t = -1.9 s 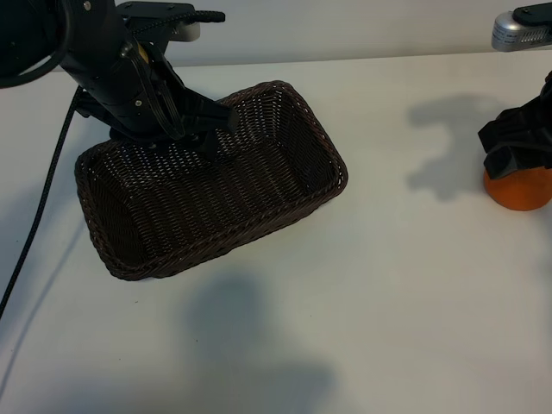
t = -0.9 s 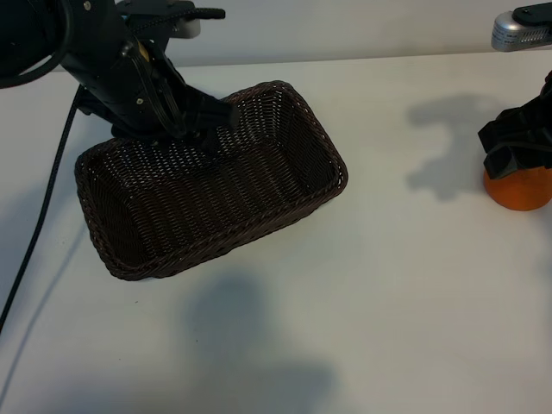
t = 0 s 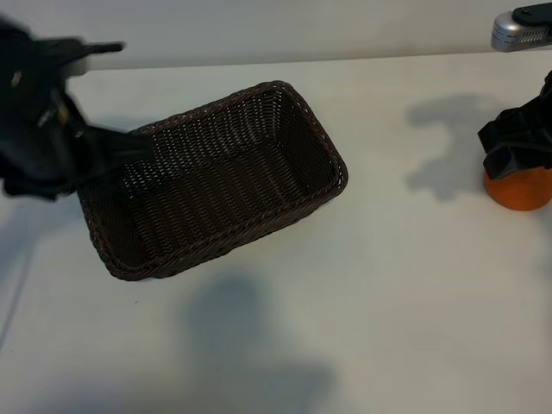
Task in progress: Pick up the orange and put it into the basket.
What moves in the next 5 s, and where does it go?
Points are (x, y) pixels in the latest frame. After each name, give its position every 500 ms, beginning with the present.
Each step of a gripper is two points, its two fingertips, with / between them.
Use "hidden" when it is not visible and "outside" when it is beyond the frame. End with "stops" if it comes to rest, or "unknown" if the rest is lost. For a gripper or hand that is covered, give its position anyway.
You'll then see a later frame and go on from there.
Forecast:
dark brown wicker basket: (211, 182) (211, 182) (211, 182) (211, 182) (211, 182) (214, 184) (228, 193) (226, 192) (221, 190) (234, 162) (273, 121)
robot's left gripper: (58, 189)/(110, 184) (49, 205)/(96, 189) (77, 216)/(119, 200) (93, 230)/(133, 217) (103, 233)/(142, 220) (107, 236)/(144, 224) (117, 229)/(145, 219) (115, 217)/(143, 206) (119, 199)/(138, 188) (130, 175)/(148, 163) (182, 129)/(199, 117)

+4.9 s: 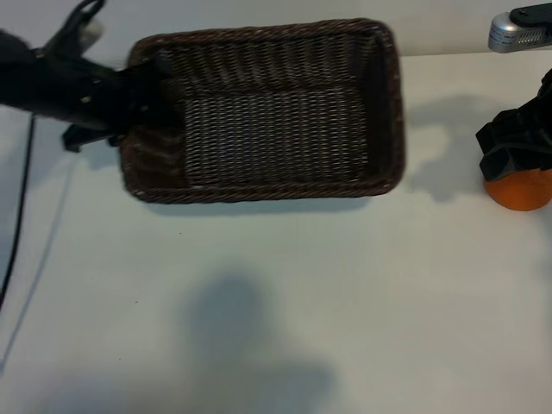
dark brown wicker basket: (263, 113) (321, 159) (321, 159) (322, 163) stops
robot's left gripper: (165, 129)/(182, 117) (228, 171)/(244, 160) (226, 174)/(243, 164) (220, 178)/(252, 156) (208, 145)/(244, 124) (168, 113)/(208, 97) (52, 83)/(100, 76) outside outside outside outside

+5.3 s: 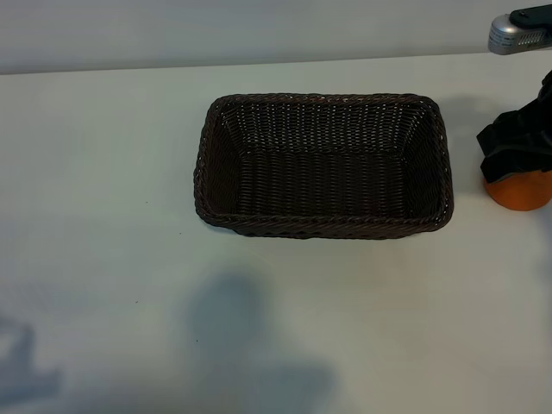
orange: (518, 179) (518, 179) (518, 179) (518, 179) (518, 179) (518, 179) (514, 176) (528, 155) (533, 134) (482, 137) (379, 151)
robot's right gripper: (491, 173)/(537, 164) (491, 173)/(537, 164) (491, 173)/(537, 163) (503, 157)/(550, 149) (493, 159)/(538, 153) (513, 169)/outside (505, 173)/(516, 173) (523, 155)/(530, 155) outside (484, 119)/(491, 117) (367, 127)/(374, 124)

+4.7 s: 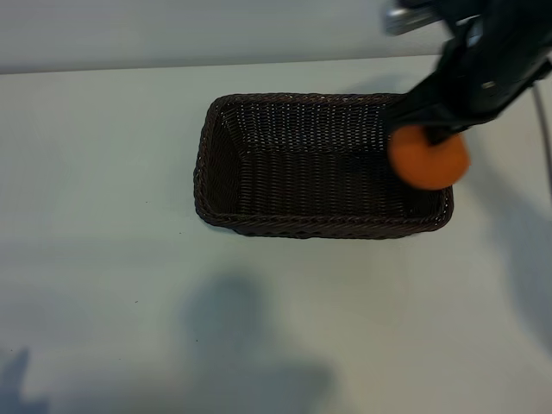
orange: (429, 154) (354, 150) (342, 179) (343, 182) (343, 185) stops
robot's right gripper: (430, 134)/(437, 132) (352, 131)/(358, 128) (337, 166)/(342, 164) (334, 182)/(343, 177) (321, 196)/(362, 175) (327, 163)/(365, 143) (399, 75)/(442, 61) outside outside outside outside

